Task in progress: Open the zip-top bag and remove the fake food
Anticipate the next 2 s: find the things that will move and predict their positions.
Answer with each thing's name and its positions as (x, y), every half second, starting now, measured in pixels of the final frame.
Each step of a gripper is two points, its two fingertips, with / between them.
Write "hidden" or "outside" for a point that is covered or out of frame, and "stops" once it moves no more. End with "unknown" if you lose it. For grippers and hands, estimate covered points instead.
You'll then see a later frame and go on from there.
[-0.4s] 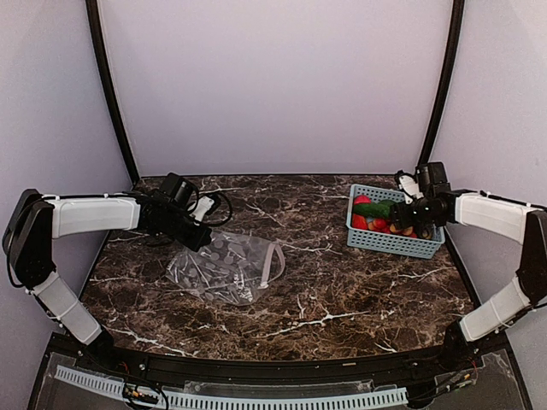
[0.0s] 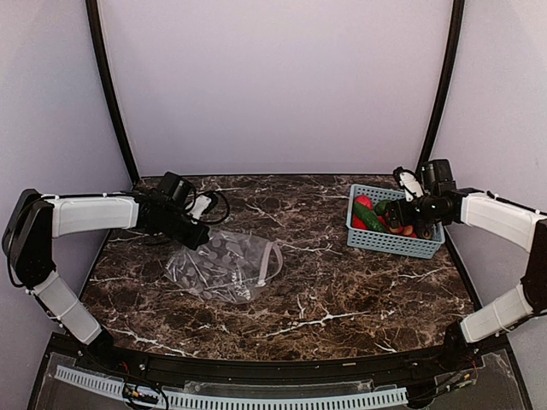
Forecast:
clear dotted zip-top bag: (226, 266) (229, 248) (230, 241) stops
robot's left gripper: (207, 240)/(207, 240) (207, 226)/(208, 226) (202, 203)/(225, 211) (179, 175)/(208, 177) (147, 224)/(177, 221)
robot's right gripper: (383, 215)/(406, 209) (373, 209)/(397, 203) (365, 198)/(385, 193) (340, 204)/(358, 194) (352, 236)/(370, 225)

